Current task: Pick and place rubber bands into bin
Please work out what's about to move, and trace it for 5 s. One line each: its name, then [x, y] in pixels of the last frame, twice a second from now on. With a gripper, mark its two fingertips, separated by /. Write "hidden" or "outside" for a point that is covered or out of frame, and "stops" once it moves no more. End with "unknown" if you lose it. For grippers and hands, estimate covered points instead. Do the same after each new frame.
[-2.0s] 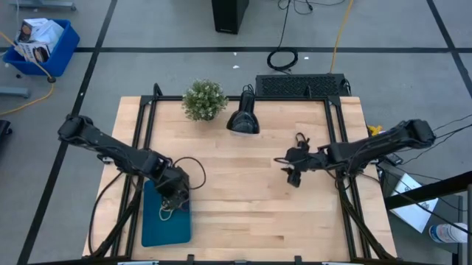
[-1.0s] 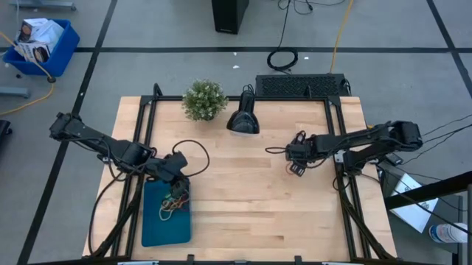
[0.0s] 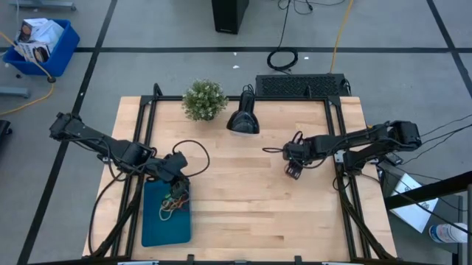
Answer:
purple rubber band: hidden hidden hidden hidden hidden hidden hidden [279, 167] [269, 173] [262, 177] [257, 179]
robot's left gripper: [189, 181]/[191, 183] [189, 181]/[191, 183] [189, 181]/[191, 183] [189, 181]/[191, 183] [189, 181]/[191, 183] [189, 181]/[191, 183] [190, 180]/[191, 183] [197, 177]/[197, 181] [215, 183]/[215, 187] [235, 180]/[235, 185] [245, 176]/[245, 187]
robot's right gripper: [292, 165]/[297, 158] [289, 169]/[293, 162] [287, 172]/[291, 164] [287, 170]/[291, 163] [288, 171]/[291, 164] [293, 169]/[294, 167] [292, 167]/[292, 167] [286, 164]/[286, 164] [269, 173]/[269, 173] [260, 181]/[260, 181] [255, 180]/[255, 180]

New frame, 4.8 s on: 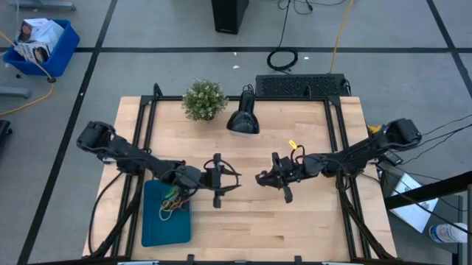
purple rubber band: [258, 179] [256, 178] [253, 178] [252, 179] [251, 181] [249, 184] [238, 189] [211, 195] hidden hidden hidden
robot's left gripper: [241, 176]/[242, 185] [249, 174]/[249, 184] [251, 169]/[252, 180] [256, 170]/[257, 180] [255, 174]/[255, 178] [255, 177]/[255, 178] [249, 182]/[249, 182] [219, 188]/[219, 188] [183, 202]/[183, 202] [170, 195]/[171, 195] [170, 193]/[171, 194]
robot's right gripper: [257, 181]/[257, 181] [254, 180]/[254, 180] [254, 179]/[254, 179] [250, 180]/[250, 180] [250, 182]/[250, 182] [251, 185]/[250, 182] [261, 193]/[258, 183] [274, 192]/[273, 183] [276, 191]/[275, 182] [274, 184]/[274, 176] [273, 183]/[274, 174]

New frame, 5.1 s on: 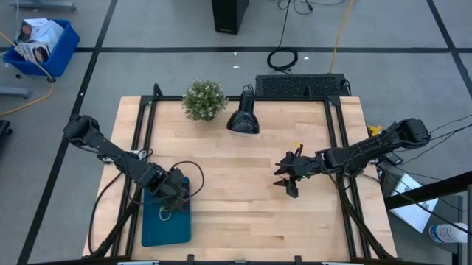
red rubber band: [288, 169] [288, 169] [288, 169] [288, 169] [288, 169] [288, 169] [288, 169] [288, 169] [288, 169] [286, 167] [272, 173]
robot's left gripper: [171, 192]/[171, 193] [173, 193]/[174, 194] [171, 194]/[172, 195] [195, 183]/[195, 185] [199, 185]/[199, 187] stops
robot's right gripper: [273, 183]/[274, 174] [273, 183]/[274, 174] [276, 178]/[277, 170] [289, 160]/[293, 153] [298, 160]/[304, 155] [299, 164]/[306, 159] [300, 164]/[306, 159] [303, 162]/[305, 161] [303, 160]/[303, 160] [298, 158]/[298, 158] [273, 162]/[273, 162]

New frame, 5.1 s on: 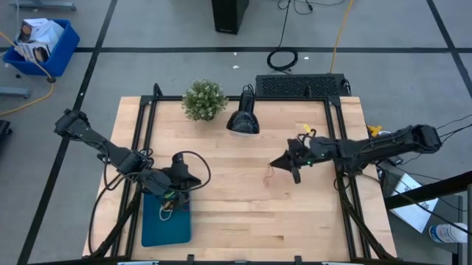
red rubber band: [268, 175] [260, 176] [251, 181] [249, 181] [248, 182] [247, 181] [246, 182] [246, 182] [238, 183] [208, 190] [182, 200]
robot's left gripper: [202, 182]/[202, 184] [221, 185]/[221, 191] [238, 180]/[238, 192] [245, 178]/[246, 188] [246, 173]/[248, 183] [247, 174]/[248, 179] [248, 176]/[248, 177] [248, 176]/[248, 177] [244, 181]/[244, 181] [208, 188]/[208, 188] [168, 199]/[169, 199]
robot's right gripper: [271, 163]/[271, 163] [261, 166]/[261, 166] [248, 173]/[248, 173] [246, 173]/[246, 173] [246, 173]/[246, 173] [246, 173]/[246, 173] [246, 175]/[246, 175] [246, 176]/[246, 174] [254, 177]/[253, 169] [266, 177]/[266, 170] [265, 174]/[265, 167]

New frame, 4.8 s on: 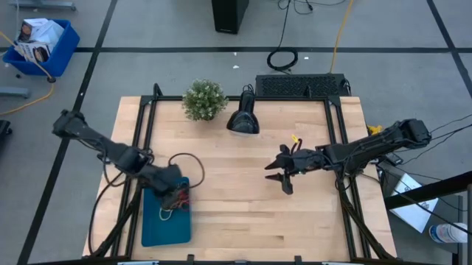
robot's left gripper: [178, 199]/[178, 199] [167, 200]/[167, 200] [171, 203]/[173, 205] [166, 209]/[168, 211] [159, 203]/[160, 206] [180, 195]/[180, 198] [177, 179]/[176, 183] [171, 172]/[169, 176] [176, 152]/[176, 156] [179, 140]/[179, 144] [183, 141]/[184, 144]
robot's right gripper: [265, 176]/[265, 169] [265, 172]/[265, 164] [265, 172]/[265, 164] [265, 172]/[266, 164] [266, 172]/[266, 164] [268, 170]/[268, 162] [287, 154]/[288, 147] [297, 150]/[298, 143] [302, 140]/[304, 134] [303, 134]/[306, 128] [300, 134]/[303, 129]

